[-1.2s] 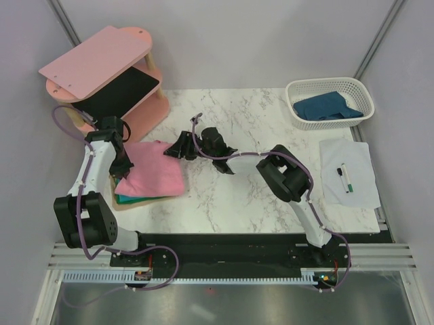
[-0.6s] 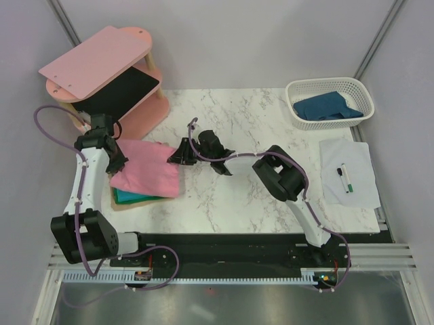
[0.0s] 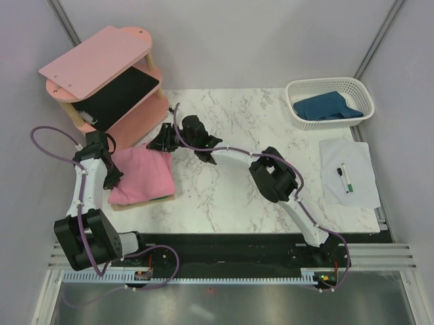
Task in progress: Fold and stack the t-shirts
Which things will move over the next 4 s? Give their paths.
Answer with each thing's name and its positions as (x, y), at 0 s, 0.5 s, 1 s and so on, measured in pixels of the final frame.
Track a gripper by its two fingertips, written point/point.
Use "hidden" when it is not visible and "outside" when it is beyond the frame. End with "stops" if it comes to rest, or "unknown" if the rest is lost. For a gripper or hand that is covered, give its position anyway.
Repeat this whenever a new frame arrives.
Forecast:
pink folded t-shirt: (142, 174) (140, 175) (140, 175) (140, 175) (140, 176) (135, 179) (116, 187) (109, 187) (106, 190)
green folded t-shirt: (141, 177) hidden hidden hidden hidden hidden hidden (114, 184) (114, 184)
tan folded t-shirt: (140, 179) (140, 179) (140, 179) (140, 179) (140, 179) hidden hidden (113, 188) (113, 188)
robot's left gripper: (113, 187)/(113, 187) (99, 193)/(119, 179) (122, 150)/(122, 150) (175, 155)/(175, 155) (178, 171)/(178, 171) (169, 185)/(169, 185) (146, 196)/(146, 196) (131, 187)/(153, 184) (162, 153)/(184, 153)
robot's right gripper: (148, 147)/(151, 147) (165, 159)/(181, 154) (190, 146)/(208, 141) (210, 149)/(229, 147) (219, 150)/(237, 149) (221, 149)/(238, 149) (218, 147)/(235, 148) (223, 148)/(241, 148) (260, 133)/(279, 136)

